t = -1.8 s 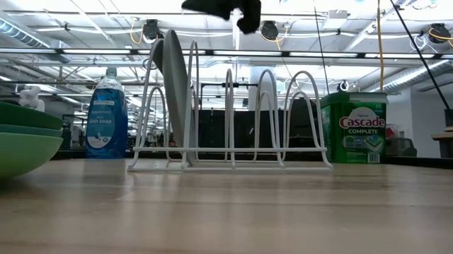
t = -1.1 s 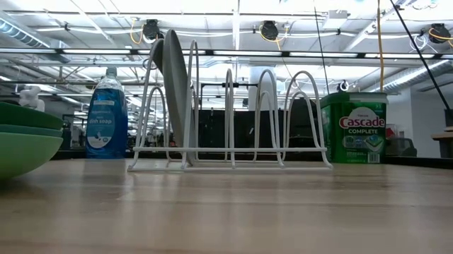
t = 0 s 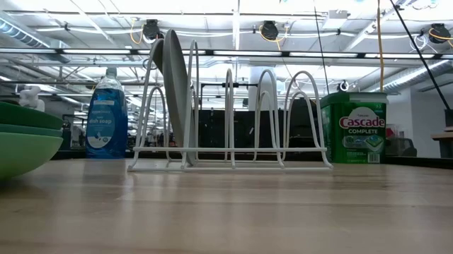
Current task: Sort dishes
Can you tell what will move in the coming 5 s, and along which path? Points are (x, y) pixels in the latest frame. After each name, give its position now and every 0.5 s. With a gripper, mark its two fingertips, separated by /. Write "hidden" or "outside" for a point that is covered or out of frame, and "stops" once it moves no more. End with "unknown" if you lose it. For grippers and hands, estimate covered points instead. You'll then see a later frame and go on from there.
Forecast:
dark green plate: (14, 121) (15, 121) (24, 119) (42, 97) (63, 46) (87, 3) (115, 2) (146, 1) (179, 1) (211, 0) (223, 11)
teal plate: (14, 139) (15, 138) (23, 138) (35, 139) (39, 139) stops
light green plate: (14, 153) (15, 153) (23, 154) (35, 156) (39, 157) stops

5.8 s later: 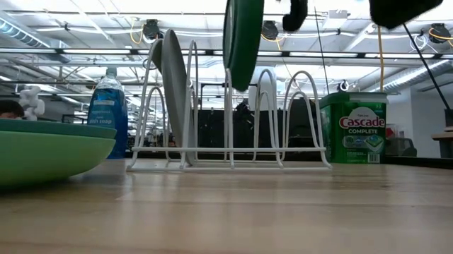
dark green plate: (243, 30) (226, 16) (210, 39) (207, 72) (207, 91) (199, 97) (197, 100) stops
white wire dish rack: (229, 117) (216, 117) stops
gray plate: (176, 97) (167, 96) stops
robot's right gripper: outside outside outside (206, 10)/(206, 10) (202, 25)/(203, 27) (199, 19)/(205, 32) outside/(211, 18) outside outside stops

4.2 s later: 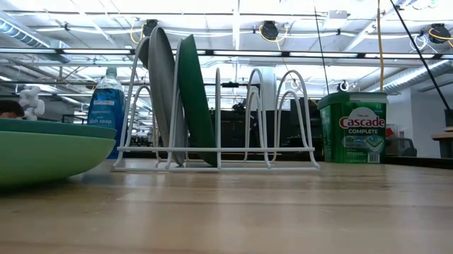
teal plate: (40, 140) (40, 140) (40, 140) (40, 140) (40, 140) (40, 140) (40, 140) (47, 134) (57, 138) stops
light green plate: (40, 157) (40, 157) (40, 157) (40, 157) (40, 157) (40, 157) (40, 157) (46, 155) (57, 159) stops

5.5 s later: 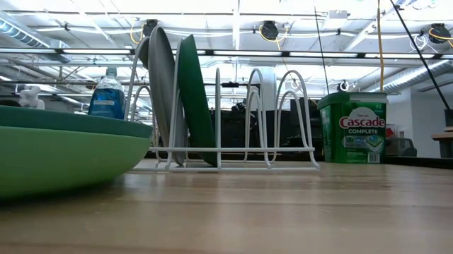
teal plate: (57, 136) (57, 136) (57, 136) (56, 138) (60, 125) (71, 88) (76, 81) (82, 74) stops
light green plate: (56, 159) (56, 159) (56, 159) (56, 159) (59, 144) (69, 102) (74, 94) (79, 86) stops
robot's right gripper: outside outside outside outside outside outside outside outside outside (175, 19)/(167, 49) (167, 32)/(163, 49)

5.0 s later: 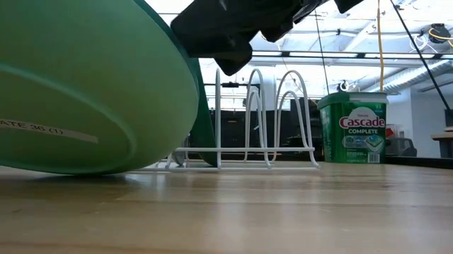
teal plate: (85, 73) (81, 96) (77, 118) (78, 134) (78, 137) (72, 136) (75, 124) (76, 128) (77, 133) stops
light green plate: (83, 85) (79, 115) (76, 144) (77, 158) (77, 159) (71, 159) (74, 148) (75, 154) (76, 159) stops
robot's right gripper: (170, 32)/(165, 49) (161, 44)/(158, 51) (139, 4)/(139, 5) outside outside/(126, 30) outside/(127, 32) (106, 87)/(112, 106) (53, 144)/(65, 147) (26, 103)/(34, 109) outside/(32, 85) outside/(34, 85)

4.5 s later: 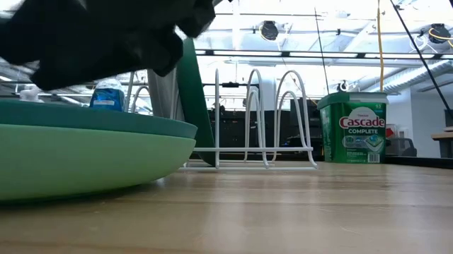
teal plate: (77, 133) (78, 136) (83, 129) (96, 106) (97, 105) (91, 100) (89, 71) (110, 74) (112, 71) (101, 53) (131, 4)
light green plate: (76, 159) (77, 159) (82, 154) (95, 135) (96, 138) (89, 160) (88, 161) (98, 161) (104, 162) (93, 160) (93, 160)
robot's right gripper: outside/(32, 85) outside/(34, 85) (11, 68)/(43, 94) (23, 74)/(47, 100) (44, 93)/(45, 94) (23, 69)/(23, 69) outside outside outside outside outside

